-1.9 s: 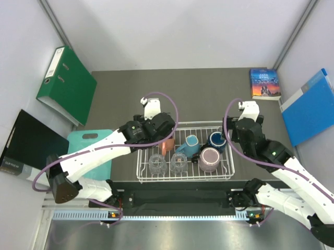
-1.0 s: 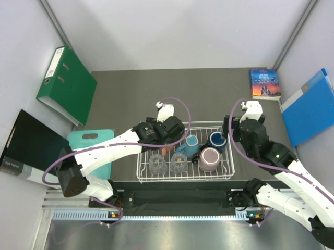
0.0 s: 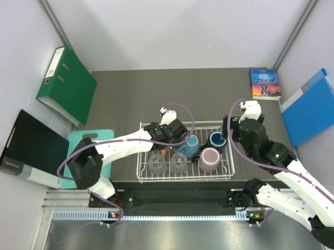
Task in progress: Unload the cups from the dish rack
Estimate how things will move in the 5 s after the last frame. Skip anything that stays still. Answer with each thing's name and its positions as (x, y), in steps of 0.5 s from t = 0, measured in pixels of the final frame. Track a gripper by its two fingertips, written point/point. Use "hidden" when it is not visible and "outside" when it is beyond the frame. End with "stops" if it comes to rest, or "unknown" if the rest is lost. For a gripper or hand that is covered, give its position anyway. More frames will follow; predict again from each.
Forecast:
orange mug: (168, 144) (168, 144) (165, 131) (178, 120) (186, 122) (186, 125) (184, 120) (188, 124) (190, 126) (199, 117) (217, 102)
robot's left gripper: (157, 140)/(174, 142) (159, 140)/(175, 142) (158, 125)/(176, 127) (173, 116)/(187, 117) (186, 122)/(192, 122) (188, 124)/(192, 126) (184, 120)/(188, 121) (189, 124)/(192, 125) (190, 125)/(192, 127) (189, 119)/(194, 121) (171, 118)/(182, 112)
robot's right gripper: (224, 126)/(245, 125) (223, 126)/(244, 125) (222, 125)/(243, 124) (210, 112)/(229, 111) (199, 111)/(206, 109) (196, 114)/(201, 112) (196, 117)/(201, 115) (188, 118)/(192, 117) (188, 118)/(188, 118) (194, 112)/(194, 112) (215, 92)/(216, 92)

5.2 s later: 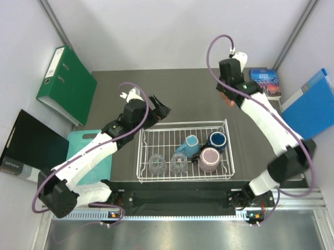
orange mug: (228, 94) (235, 82) (239, 94) stops
light blue mug: (189, 146) (189, 146) (189, 146) (189, 146) (189, 146) (189, 146) (189, 146) (189, 146) (189, 146) (189, 146) (191, 131)
robot's left gripper: (155, 118)/(169, 109) (139, 120)/(154, 110) (140, 126)/(156, 117) (141, 128)/(158, 119) (142, 127)/(158, 120) (161, 126)/(180, 126) (175, 131)/(192, 141) (181, 138)/(194, 152) (186, 139)/(197, 153) (188, 140)/(197, 152) (188, 124)/(200, 136)
robot's right gripper: (223, 84)/(225, 84) (233, 74)/(234, 74) (235, 86)/(236, 86) (233, 92)/(234, 92) (223, 74)/(236, 79) (209, 90)/(227, 94) (214, 109)/(232, 110) (214, 118)/(232, 118) stops

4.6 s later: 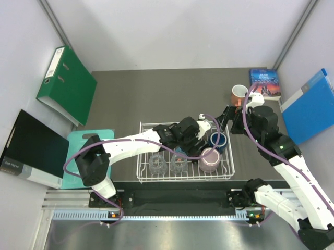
light blue mug: (189, 146) (191, 126) (186, 115) (186, 113) (189, 117) (192, 118) (197, 115) (208, 104) (217, 90) (221, 94) (220, 96)
robot's left gripper: (187, 140)/(196, 152) (186, 118)/(199, 128) (174, 113)/(180, 110) (185, 112)/(183, 109) (189, 116)/(188, 114) (191, 117)/(190, 114) (190, 115)/(192, 112) (169, 116)/(177, 106) (154, 124)/(167, 114) (153, 127)/(167, 118) (155, 130)/(169, 121)
robot's right gripper: (215, 119)/(233, 120) (216, 116)/(234, 118) (210, 113)/(222, 114) (202, 113)/(208, 111) (194, 112)/(197, 110) (189, 113)/(190, 113) (195, 112)/(196, 112) (206, 89)/(207, 89) (207, 86)/(208, 86) (216, 91)/(217, 91) (212, 91)/(213, 91)

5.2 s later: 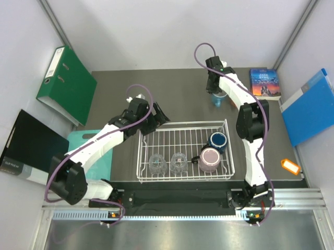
pink mug with black handle: (209, 159) (209, 159) (209, 159) (209, 159) (209, 159) (209, 159) (209, 159) (209, 159) (207, 154) (203, 132) (188, 112)
robot's left gripper: (155, 129)/(169, 121) (156, 129)/(170, 121) (155, 123)/(170, 116) (181, 123)/(198, 131) (194, 140)/(202, 159) (204, 147)/(212, 165) (208, 151)/(216, 169) (212, 152)/(218, 167) (204, 149)/(212, 166) (197, 124)/(209, 137) (183, 108)/(187, 106)
robot's right gripper: (211, 93)/(212, 93) (207, 94)/(213, 95) (199, 76)/(215, 80) (215, 90)/(232, 93) (221, 109)/(237, 111) (221, 114)/(237, 116) (221, 116)/(237, 118) (221, 116)/(236, 118) (221, 116)/(236, 118) (222, 111)/(236, 115) (214, 108)/(224, 110)

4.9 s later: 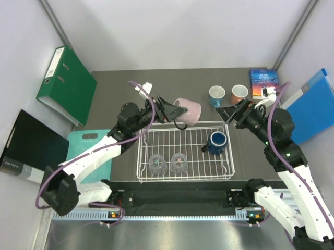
pink mug with black handle: (187, 112) (192, 112) (194, 111) (194, 109) (197, 111) (202, 110) (203, 96) (197, 91) (194, 96) (193, 101) (192, 100)
robot's left gripper: (179, 110)/(187, 109) (188, 108)/(187, 107) (191, 109)/(189, 107) (191, 108)/(189, 106) (194, 108)/(192, 107) (196, 110)/(194, 107) (166, 103)/(173, 94) (145, 122)/(157, 110) (139, 124)/(152, 112) (140, 127)/(153, 115) (141, 128)/(154, 116)
robot's right gripper: (217, 108)/(229, 110) (207, 107)/(212, 108) (191, 107)/(193, 108) (186, 107)/(188, 107) (192, 113)/(193, 113) (194, 113)/(195, 113) (197, 89)/(198, 89) (185, 94)/(186, 94) (186, 94)/(187, 95) (186, 101)/(187, 101) (182, 99)/(187, 100)

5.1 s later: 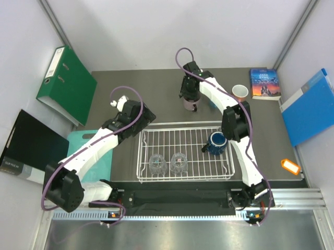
dark blue mug: (217, 143) (217, 143) (230, 154) (232, 163) (232, 167) (232, 169) (231, 170) (221, 171) (217, 171) stops
clear glass cup: (157, 164) (157, 164) (177, 161) (184, 165) (184, 168) (184, 168) (183, 168) (174, 168) (170, 168) stops
clear glass cup: (179, 163) (179, 163) (201, 166) (208, 170) (208, 171) (208, 171) (207, 171) (198, 170) (194, 170) stops
white wire dish rack: (185, 151) (185, 151) (198, 150) (200, 152) (199, 154) (199, 154) (197, 153) (187, 153) (183, 154) stops
robot's left gripper: (141, 128)/(154, 116) (141, 125)/(155, 115) (166, 114)/(184, 119) (163, 117)/(179, 121) (157, 123)/(173, 125) (154, 127)/(166, 127) (156, 130)/(157, 130) (147, 129)/(147, 129) (142, 130)/(142, 130) stops
robot's right gripper: (181, 98)/(187, 99) (181, 79)/(190, 82) (209, 89)/(221, 90) (209, 94)/(221, 95) (203, 95)/(214, 96) (201, 94)/(212, 96) (200, 93)/(211, 94) (199, 92)/(210, 93) (198, 92)/(210, 93) (215, 108)/(228, 109) (223, 136)/(235, 137)

